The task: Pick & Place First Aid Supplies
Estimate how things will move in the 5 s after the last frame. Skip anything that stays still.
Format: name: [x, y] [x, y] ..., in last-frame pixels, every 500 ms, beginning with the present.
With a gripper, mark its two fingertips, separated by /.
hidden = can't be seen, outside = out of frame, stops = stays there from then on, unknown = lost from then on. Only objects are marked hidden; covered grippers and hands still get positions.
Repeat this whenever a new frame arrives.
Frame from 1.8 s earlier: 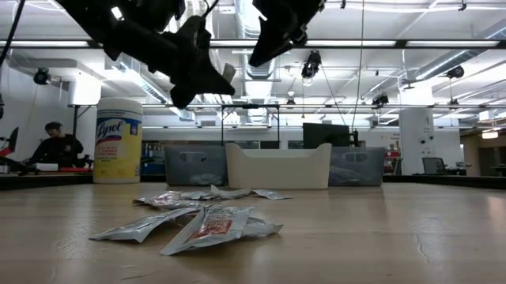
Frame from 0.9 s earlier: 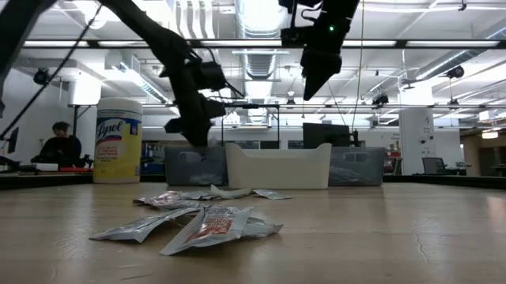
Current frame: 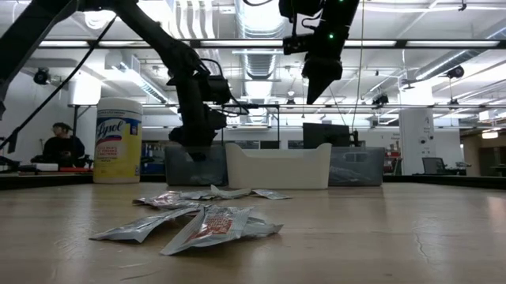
long wrapped bandage: [231, 192] [231, 192] [231, 192] [231, 192] [231, 192] [231, 192] [233, 192] [235, 193] [252, 190] [219, 81] [182, 13]
silver foil packet: [271, 194] [271, 194] [271, 194] [271, 194] [271, 194] [271, 194] [271, 194] [271, 194] [282, 194] stops
robot's left gripper: [201, 167]/[206, 166] [203, 108]/[208, 105] [186, 77]/[188, 66] [170, 82]/[170, 69] [171, 83]/[171, 69] [171, 84]/[171, 70] [171, 89]/[171, 75] [171, 89]/[171, 75] [171, 89]/[171, 75] [175, 78]/[174, 63] [177, 53]/[173, 36]
robot's right gripper: [310, 104]/[311, 102] [308, 107]/[308, 107] [279, 70]/[278, 74] [274, 96]/[272, 100] [254, 135]/[249, 137] [253, 179]/[246, 180] [246, 186]/[240, 186] [258, 207]/[255, 206] [272, 192]/[272, 192] [243, 81]/[243, 81] [198, 19]/[198, 19]

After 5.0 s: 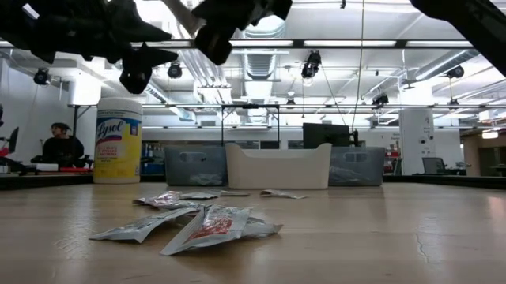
long wrapped bandage: [182, 13] [182, 11] [182, 8] [183, 6] [184, 7] [185, 8] [185, 11] [185, 15] [185, 20] [199, 45] [222, 75]
robot's left gripper: [177, 53]/[173, 36] [176, 35]/[169, 17] [182, 22]/[173, 4] [194, 16]/outside [192, 36]/[184, 17] [187, 19]/outside [191, 7]/outside [191, 7]/[190, 5] [191, 11]/[191, 11] [199, 32]/[199, 32] [233, 72]/[233, 72]
robot's right gripper: [198, 19]/[198, 19] [193, 2]/[193, 2] outside outside outside outside [194, 8]/[194, 8] [192, 10]/[192, 10] [198, 14]/[198, 15] [248, 41]/[247, 49] [279, 63]/[279, 64]

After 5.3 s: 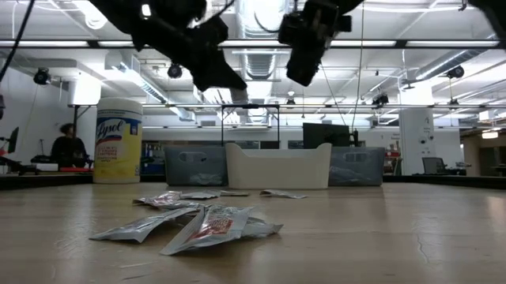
robot's left gripper: [247, 86]/[247, 86] [267, 124]/[267, 124] [275, 153]/[275, 153] [278, 160]/[278, 160] [276, 165]/[277, 164] [270, 139]/[274, 138] [246, 119]/[245, 116] [215, 149]/[205, 147] [229, 169]/[217, 169] [241, 174]/[231, 176] [248, 181]/[239, 184]
robot's right gripper: [289, 65]/[289, 65] [308, 72]/[308, 72] [325, 73]/[325, 74] stops

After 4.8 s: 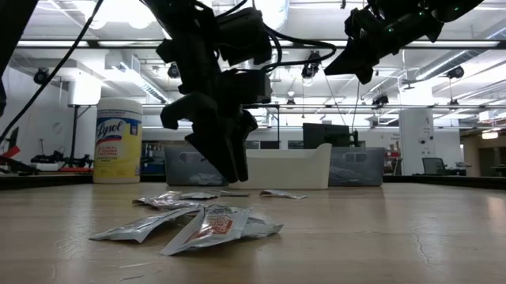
flat wrapped bandage: [234, 193] [233, 193] [229, 194] [236, 165] [242, 136] [252, 118] [267, 114] [277, 112] hidden hidden hidden
robot's left gripper: [246, 180]/[237, 183] [246, 191]/[238, 195] [241, 200]/[237, 202] [247, 196]/[247, 196] [253, 166]/[253, 166] [268, 69]/[268, 69] [278, 76]/[278, 76] [286, 127]/[286, 127] [283, 159]/[283, 159] [286, 168]/[286, 168] [286, 169]/[287, 170]

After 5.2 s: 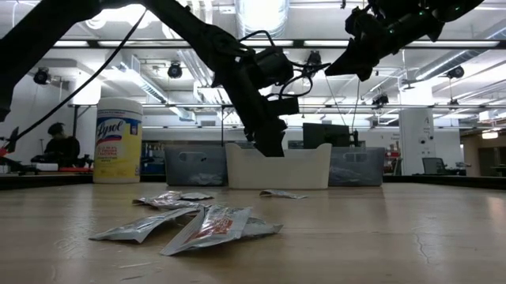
small white foil packet: [195, 196] [195, 196] [195, 196] [195, 196] [195, 196] [195, 196] [195, 196] [198, 194] [239, 123] [259, 103] [272, 99]
robot's left gripper: [284, 168]/[286, 170] [281, 136]/[284, 137] [265, 98]/[266, 97] [230, 106]/[229, 103] [209, 146]/[202, 145] [223, 162]/[212, 165] [222, 197]/[211, 202] [216, 201]/[216, 201] [253, 132]/[253, 132] [278, 51]/[278, 51] [277, 86]/[277, 86]
robot's right gripper: [324, 74]/[324, 74] [351, 64]/[351, 64] [368, 63]/[368, 63] [380, 76]/[380, 76] [384, 91]/[384, 91] [383, 88]/[383, 88] [383, 88]/[383, 88] [383, 88]/[383, 88] [383, 88]/[383, 88] [381, 78]/[381, 78] [381, 78]/[381, 78]

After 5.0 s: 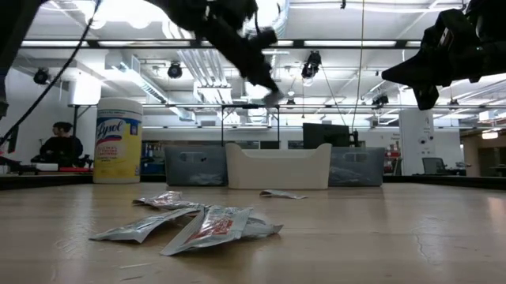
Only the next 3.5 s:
small white foil packet: [272, 99] [262, 136] hidden hidden hidden hidden hidden hidden
robot's left gripper: [277, 86]/[277, 86] [268, 137]/[268, 137] [265, 153]/[265, 153] [264, 153]/[264, 154] [252, 113]/[252, 113] [208, 91]/[202, 87] [166, 147]/[156, 146] [178, 159]/[167, 159]

